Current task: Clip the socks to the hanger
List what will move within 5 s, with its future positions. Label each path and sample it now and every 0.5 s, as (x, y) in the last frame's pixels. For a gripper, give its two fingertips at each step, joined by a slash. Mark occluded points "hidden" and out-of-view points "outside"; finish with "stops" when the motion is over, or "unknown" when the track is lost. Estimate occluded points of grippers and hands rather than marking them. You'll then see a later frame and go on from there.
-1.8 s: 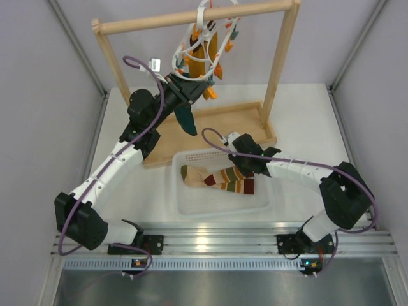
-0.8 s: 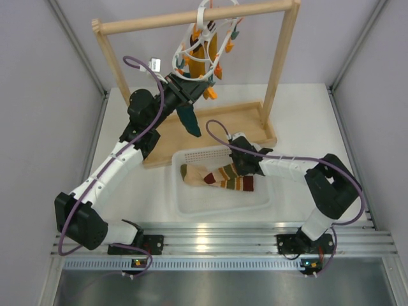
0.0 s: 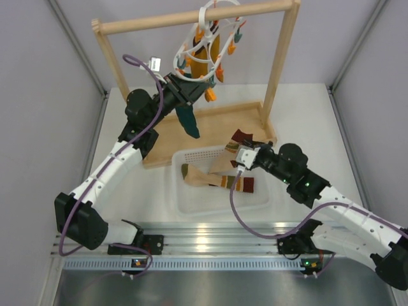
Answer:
beige striped sock with maroon cuff: (227, 156) (222, 146) (217, 138) (214, 133) (213, 129) (212, 127) (213, 125) (213, 123) (212, 119) (216, 109) (206, 114)
dark teal socks: (186, 107) (189, 108) (189, 108) (189, 108) (189, 108) (189, 108) (191, 107) (194, 105) (190, 106) (178, 97) (185, 103)
mustard yellow sock: (199, 61) (201, 62) (200, 62) (200, 62) (200, 62) (200, 62) (201, 64) (203, 66) (202, 66) (208, 79) (214, 81)
mustard yellow sock: (215, 54) (217, 56) (214, 55) (213, 55) (213, 55) (214, 55) (217, 59) (221, 64) (220, 64) (229, 67) (232, 69)
robot's left gripper: (208, 84)/(210, 84) (211, 84)/(212, 85) (211, 85)/(213, 85) (211, 85)/(213, 86) (212, 86)/(213, 86) (212, 86)/(214, 86) (213, 86)/(215, 86) (215, 92)/(219, 92) (210, 82)/(211, 83) (200, 79)/(201, 79) (199, 81)/(199, 81)
robot's right gripper: (242, 139)/(243, 139) (223, 126)/(223, 125) (218, 116)/(218, 116) (218, 113)/(218, 112) (216, 111)/(216, 110) (214, 105)/(215, 105) (214, 104)/(214, 103) (214, 99)/(214, 99) (213, 102)/(214, 98) (228, 96)/(238, 80) (215, 87)/(226, 71)

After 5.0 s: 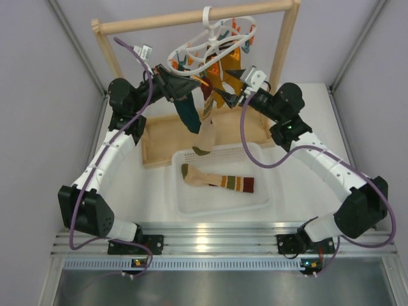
beige striped sock with maroon cuff: (205, 115) (207, 114) (207, 113) (185, 112) (179, 111) (185, 109) (177, 108) (182, 106) (182, 98) (185, 102) (187, 98)
white round clip hanger: (212, 47) (212, 47) (211, 47) (213, 49) (214, 49) (216, 48) (217, 46) (219, 46) (223, 45) (226, 43) (226, 43)
dark teal socks: (186, 103) (185, 103) (185, 103) (186, 101) (186, 97) (185, 91) (190, 91) (195, 89) (199, 86) (202, 85) (203, 82)
mustard yellow sock: (215, 81) (216, 82) (217, 82) (219, 82) (220, 81) (221, 81) (223, 80) (224, 81) (235, 85) (233, 82) (237, 83)
mustard yellow sock: (232, 69) (231, 69) (231, 69) (239, 74) (245, 80) (247, 81) (251, 79) (251, 81) (256, 82) (260, 81) (260, 81)
robot's left gripper: (199, 81)/(199, 81) (197, 80)/(198, 81) (197, 80)/(197, 81) (173, 74)/(178, 73) (171, 78)/(176, 78) (192, 72)/(196, 70) (198, 72)/(204, 67) (200, 73)/(206, 67) (204, 69)/(209, 63) (209, 63)/(209, 62) (209, 61)/(209, 61)
robot's right gripper: (214, 87)/(224, 71) (208, 75)/(217, 61) (209, 73)/(212, 68) (210, 73)/(214, 68) (208, 76)/(212, 72) (209, 74)/(212, 71) (209, 72)/(213, 69) (209, 72)/(212, 70) (209, 72)/(211, 70) (211, 72)/(214, 69) (221, 114)/(229, 96)

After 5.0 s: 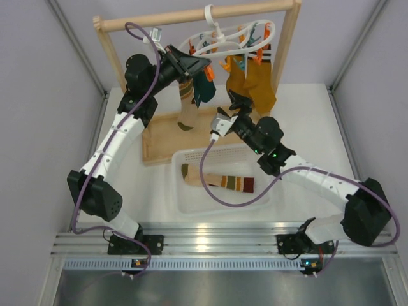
beige striped sock with maroon cuff: (216, 180) (216, 180) (216, 180) (216, 180) (216, 180) (217, 181) (214, 176) (224, 156) (222, 132) (214, 116) (209, 109)
mustard yellow sock: (237, 83) (233, 85) (236, 85) (232, 85) (231, 86) (229, 84) (229, 86) (229, 87) (232, 88) stops
robot's right gripper: (219, 107)/(229, 91) (225, 174)/(224, 157) (242, 187)/(242, 178) (234, 175)/(242, 171) (236, 183)/(246, 182) (242, 184)/(246, 184) (244, 176)/(245, 175) (242, 147)/(242, 147) (227, 125)/(227, 125) (213, 102)/(213, 102) (209, 94)/(209, 94)

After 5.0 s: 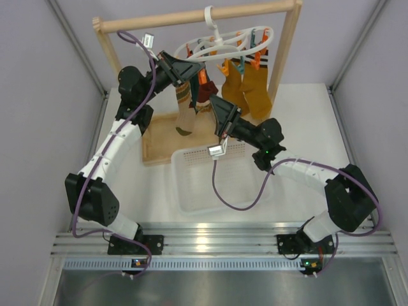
beige striped sock with maroon cuff: (185, 100) (184, 101) (184, 101) (184, 101) (184, 101) (184, 101) (183, 101) (181, 103) (184, 99) (181, 98) (178, 95)
beige striped sock with maroon cuff: (209, 108) (209, 109) (209, 112) (209, 111) (208, 106) (206, 104) (205, 99) (204, 98) (205, 100) (203, 99) (202, 93)
dark teal socks: (200, 86) (199, 87) (199, 87) (199, 87) (198, 87) (198, 87) (197, 87) (194, 88) (194, 84) (191, 83) (189, 82)
robot's left gripper: (204, 66)/(204, 65) (203, 65)/(204, 64) (203, 64)/(204, 64) (203, 65)/(204, 64) (203, 65)/(204, 65) (203, 65)/(204, 64) (203, 65)/(203, 64) (203, 68)/(204, 66) (202, 71)/(204, 67) (186, 86)/(193, 86) (171, 104)/(186, 107)
robot's right gripper: (209, 94)/(209, 94) (210, 94)/(210, 94) (210, 99)/(210, 99) (209, 96)/(209, 96) (208, 90)/(209, 90) (205, 89)/(205, 89) (205, 83)/(205, 83) (204, 80)/(204, 80) (204, 81)/(204, 81) (207, 96)/(208, 94) (232, 103)/(238, 93)

